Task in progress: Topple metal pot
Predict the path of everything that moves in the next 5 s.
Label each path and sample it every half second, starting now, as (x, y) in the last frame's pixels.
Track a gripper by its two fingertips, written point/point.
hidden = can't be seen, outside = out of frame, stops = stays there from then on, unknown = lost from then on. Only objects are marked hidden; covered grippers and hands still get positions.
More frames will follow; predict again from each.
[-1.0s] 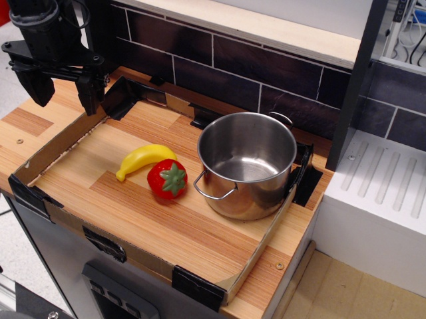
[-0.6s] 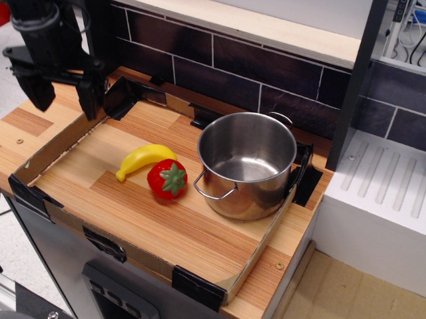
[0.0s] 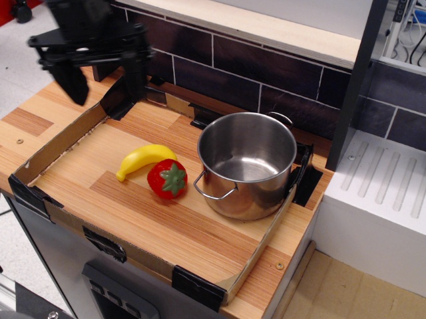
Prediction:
metal pot: (246, 165) (246, 165) (246, 165) (246, 164) (246, 162) (246, 151) (240, 144) (233, 140) (226, 138) (225, 141) (225, 145)
black robot gripper: (80, 104)/(138, 100) (151, 123)/(214, 113) (166, 150)/(226, 144) (171, 159)/(221, 156) (192, 156)/(209, 154) (199, 152)/(210, 149) (207, 135)/(216, 133) (218, 127)/(224, 128) (230, 124)/(234, 132) (233, 136)/(237, 143) (236, 138)/(250, 142)

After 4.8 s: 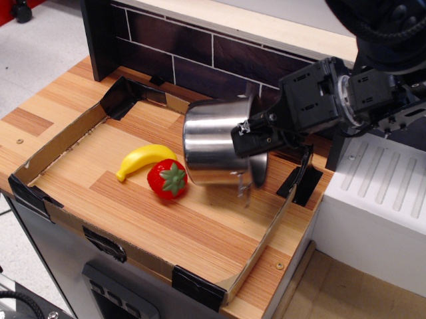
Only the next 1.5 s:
metal pot: (225, 143) (225, 147) (225, 151) (224, 155)
black robot gripper: (235, 143)/(238, 150) (237, 132)/(268, 131) (238, 121)/(297, 112) (240, 112)/(321, 96)

